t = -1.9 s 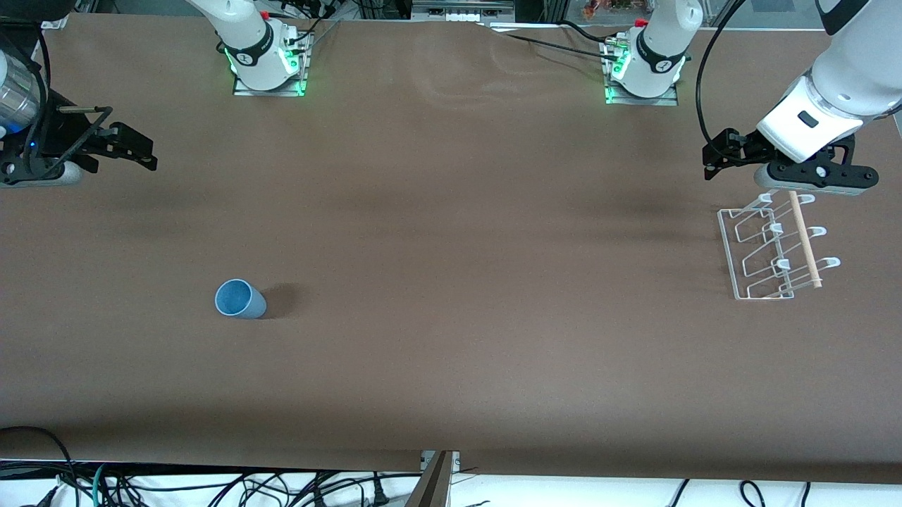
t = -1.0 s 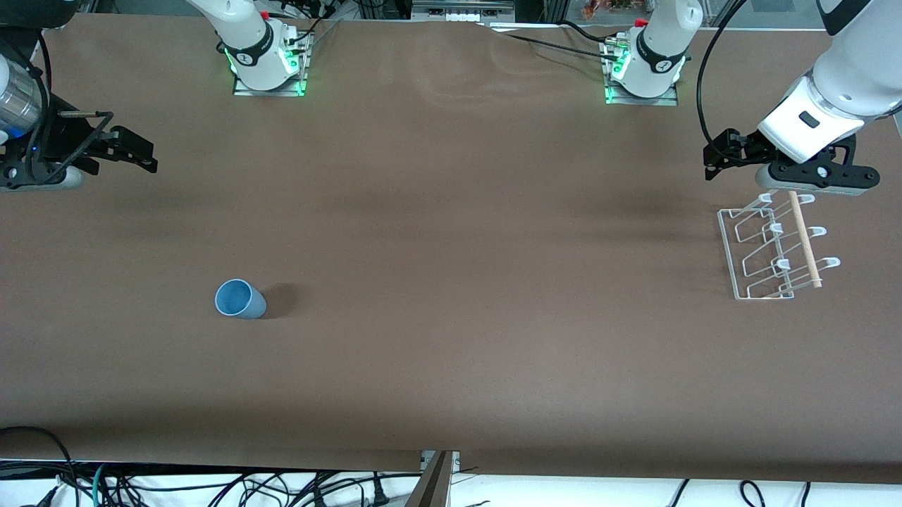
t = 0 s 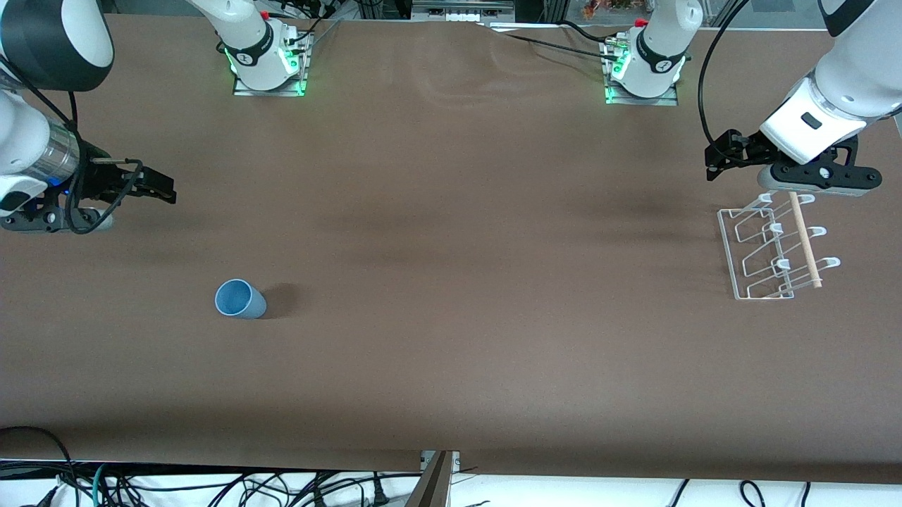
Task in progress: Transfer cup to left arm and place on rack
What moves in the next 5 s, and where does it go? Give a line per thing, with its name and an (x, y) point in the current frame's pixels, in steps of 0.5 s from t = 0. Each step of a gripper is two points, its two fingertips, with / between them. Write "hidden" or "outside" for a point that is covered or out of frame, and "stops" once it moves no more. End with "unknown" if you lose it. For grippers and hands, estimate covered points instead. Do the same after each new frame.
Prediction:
blue cup: (240, 299) (240, 299) (240, 299) (240, 299) (243, 299) (251, 298) (296, 292) (399, 270) (483, 225) (509, 204) (535, 184)
robot's left gripper: (709, 175)/(765, 181) (708, 176)/(764, 181) (708, 176)/(764, 181) (708, 176)/(764, 182) (704, 176)/(760, 182) (668, 181)/(721, 191) (668, 181)/(721, 191) (618, 159)/(664, 177) (584, 145)/(615, 186) (558, 155)/(577, 205) (547, 154)/(559, 204)
robot's right gripper: (121, 200)/(171, 198) (150, 250)/(196, 247) (185, 288)/(225, 284) (183, 296)/(223, 292) (198, 303)/(234, 300) (232, 304)/(238, 304) (279, 293)/(281, 293) (388, 266)/(389, 266) (477, 216)/(478, 217) (525, 180)/(527, 181) (534, 175)/(536, 176)

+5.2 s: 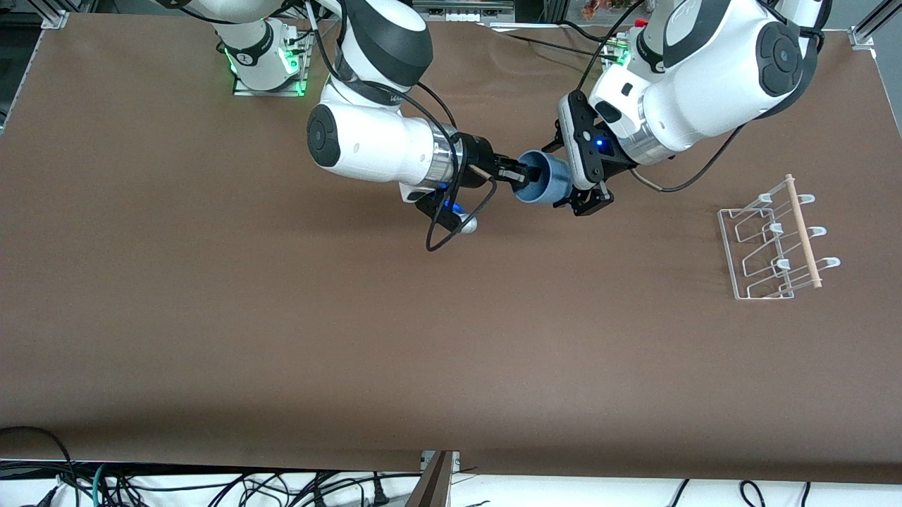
blue cup: (544, 177) (547, 176) hidden hidden hidden hidden (772, 179) (783, 181) stops
robot's left gripper: (546, 153)/(557, 203) (546, 162)/(554, 202) (544, 159)/(551, 199) (593, 155)/(602, 193) (692, 150)/(703, 186) (761, 160)/(781, 194) (762, 167)/(779, 198) (783, 172)/(798, 201) (784, 171)/(798, 199) (784, 171)/(798, 198) (793, 170)/(807, 198)
robot's right gripper: (536, 173)/(538, 174) (537, 171)/(539, 172) (495, 178)/(519, 193) (338, 216)/(362, 243) (196, 254)/(216, 279) (159, 254)/(187, 279) (126, 214)/(168, 228) (138, 194)/(185, 204) (88, 193)/(138, 199) (92, 182)/(144, 184) (133, 172)/(186, 168)

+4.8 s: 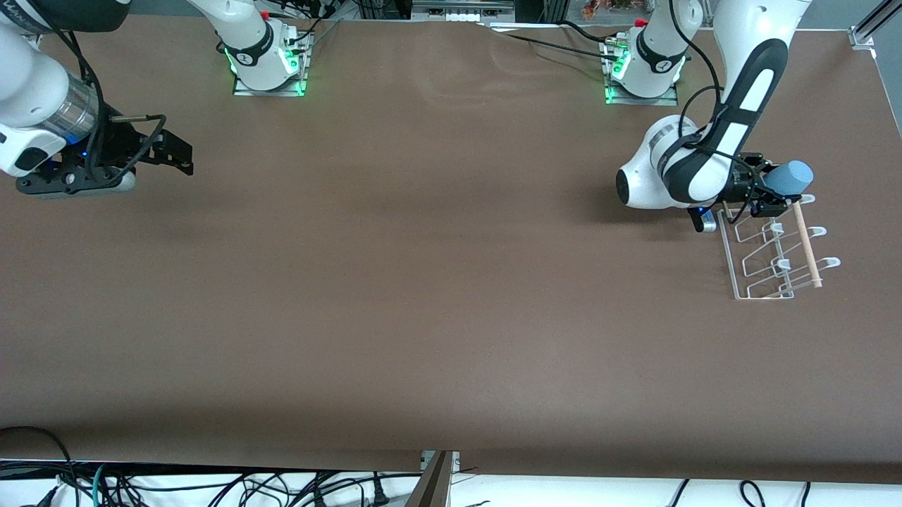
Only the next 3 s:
blue cup: (786, 179) (786, 181) (786, 184) (742, 214) (746, 215) (750, 217) hidden
robot's left gripper: (785, 170)/(799, 197) (796, 169)/(809, 197) (788, 174)/(800, 201) (781, 172)/(795, 206) (762, 164)/(792, 193) (697, 168)/(740, 190) (678, 198)/(731, 211)

